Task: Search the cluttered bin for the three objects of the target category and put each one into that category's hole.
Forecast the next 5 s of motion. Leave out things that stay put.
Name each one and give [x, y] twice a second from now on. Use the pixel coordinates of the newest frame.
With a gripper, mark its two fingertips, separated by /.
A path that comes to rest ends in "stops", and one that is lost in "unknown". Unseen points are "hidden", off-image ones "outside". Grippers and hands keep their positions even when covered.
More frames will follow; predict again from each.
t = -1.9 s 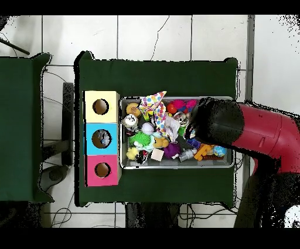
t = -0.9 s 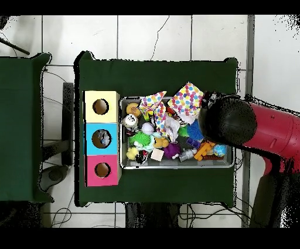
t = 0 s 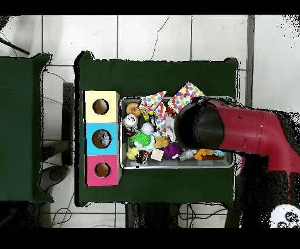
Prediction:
gripper: [217, 100]/[217, 100] [204, 105]/[204, 105] [199, 105]/[199, 105] [193, 101]/[193, 101] [179, 101]/[179, 101] [177, 100]/[177, 100] [178, 101]/[178, 101] [184, 104]/[184, 104] [178, 103]/[178, 103] [159, 105]/[159, 105] [152, 105]/[152, 105]

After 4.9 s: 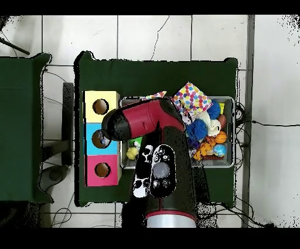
folded polka-dot paper: [152, 102] [152, 102] [152, 102] [152, 102] [152, 102] [151, 102] [152, 102] [151, 102] [146, 103] [136, 104] [134, 97]
gripper: [152, 106]/[152, 106] [153, 101]/[153, 101] [156, 101]/[159, 101] [155, 104]/[164, 103] [153, 103]/[162, 101] [142, 102]/[151, 100] [149, 98]/[158, 98] [167, 95]/[177, 97] [159, 102]/[168, 104] [139, 106]/[148, 107] [154, 109]/[163, 112]

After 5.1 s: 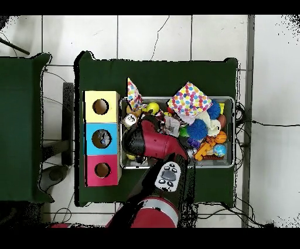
folded polka-dot paper: [134, 96] [136, 95] [142, 90] [150, 75] [146, 73] stops
crumpled polka-dot paper: [165, 126] [164, 128] [164, 129] [165, 128] [165, 128] [166, 129] [167, 129] [166, 129] [164, 129] [163, 133] [164, 141]
gripper: [156, 111]/[165, 113] [154, 120]/[162, 124] [153, 122]/[162, 125] [155, 121]/[163, 125] [156, 119]/[164, 123] [158, 118]/[162, 120] [160, 118]/[160, 118] [159, 118]/[159, 118] [157, 124]/[157, 124] [157, 137]/[157, 137] [161, 138]/[161, 138]

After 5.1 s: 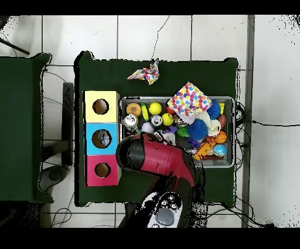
crumpled polka-dot paper: [164, 142] hidden hidden hidden hidden hidden hidden hidden hidden hidden [187, 140]
gripper: [162, 137]/[162, 137] [174, 136]/[174, 136] [181, 137]/[181, 137] [178, 136]/[178, 136] [177, 134]/[177, 134] [185, 127]/[185, 127] [195, 126]/[195, 126] [193, 125]/[193, 125] [191, 123]/[191, 123] [195, 121]/[195, 121] [196, 120]/[196, 120]

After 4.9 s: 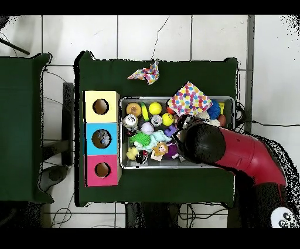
crumpled polka-dot paper: [186, 140] [188, 141] [194, 142] [196, 139] [192, 135] [189, 131] [175, 134] [172, 135] stops
gripper: [196, 120]/[196, 120] [199, 125]/[199, 125] [208, 126]/[208, 126] [207, 123]/[207, 123] [203, 118]/[203, 118] [202, 111]/[208, 113] [207, 107]/[217, 112] [207, 107]/[217, 112] [194, 117]/[206, 119] [175, 118]/[186, 118] [176, 105]/[187, 105]

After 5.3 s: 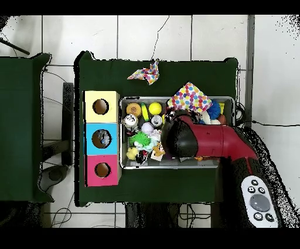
crumpled polka-dot paper: [172, 135] hidden hidden [171, 136] [170, 136] [168, 138] [166, 140] [166, 141] [167, 140] [171, 136] [171, 137]
gripper: [179, 107]/[189, 108] [173, 122]/[183, 122] [170, 126]/[180, 125] [175, 125]/[184, 126] [169, 131]/[178, 132] [163, 139]/[172, 139] [158, 145]/[167, 146] [159, 143]/[168, 144] [159, 143]/[167, 144] [163, 139]/[165, 139] [164, 139]/[164, 139]

